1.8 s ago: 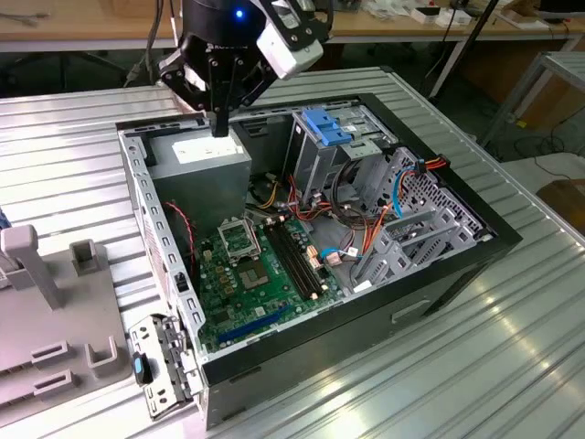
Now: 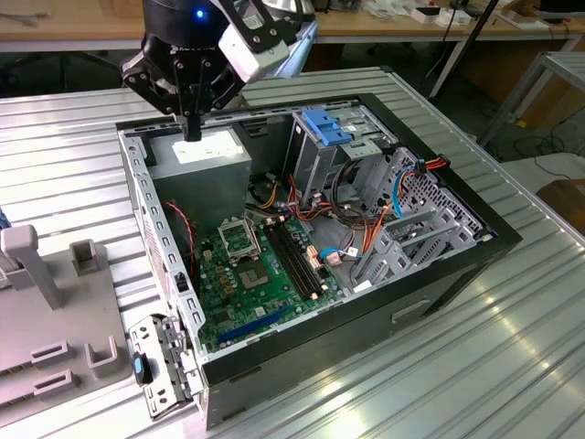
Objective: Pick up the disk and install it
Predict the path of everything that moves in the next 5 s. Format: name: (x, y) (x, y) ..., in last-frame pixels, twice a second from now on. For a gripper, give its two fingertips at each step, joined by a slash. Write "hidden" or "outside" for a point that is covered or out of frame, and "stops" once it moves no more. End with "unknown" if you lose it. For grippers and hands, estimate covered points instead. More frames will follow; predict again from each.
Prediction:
gripper: (196, 138)/(195, 138) (191, 139)/(191, 139) (186, 140)/(185, 140) (181, 140)/(181, 140) (176, 141)/(176, 141) (170, 142)/(170, 142) (166, 143)/(165, 143) (161, 144)/(161, 144) (157, 144)/(157, 144) (152, 145)/(151, 145) (146, 146)/(145, 146)

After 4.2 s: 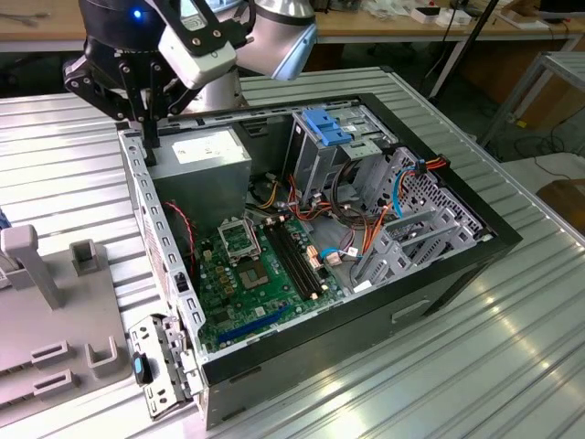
gripper: (156, 144)/(155, 145) (150, 145)/(149, 146) (143, 147)/(142, 147) (137, 148)/(137, 148) (132, 148)/(131, 149) (126, 149)/(125, 150) (120, 150)/(120, 150) (113, 152)/(113, 152) (108, 152)/(107, 153) (102, 153)/(102, 153) (95, 155)/(95, 155)

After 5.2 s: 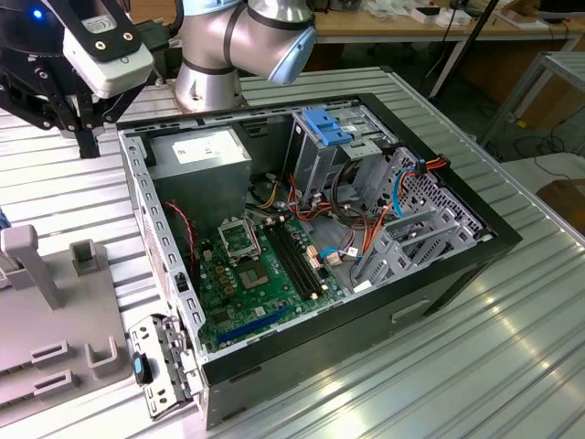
gripper: (93, 155)/(92, 155) (82, 157)/(82, 157) (73, 158)/(73, 158) (62, 160)/(62, 160) (52, 162)/(51, 162) (44, 163)/(43, 163) (37, 164)/(36, 164) (29, 166)/(29, 166) (22, 167)/(21, 167) (14, 168)/(14, 168) (8, 169)/(8, 169)

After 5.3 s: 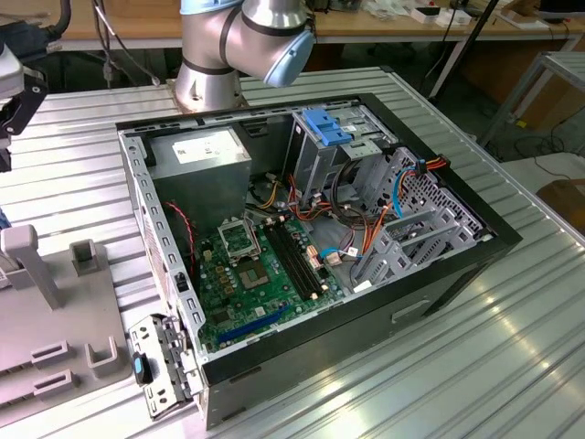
gripper: (5, 170)/(4, 170) (0, 170)/outside outside outside outside outside outside outside outside outside outside

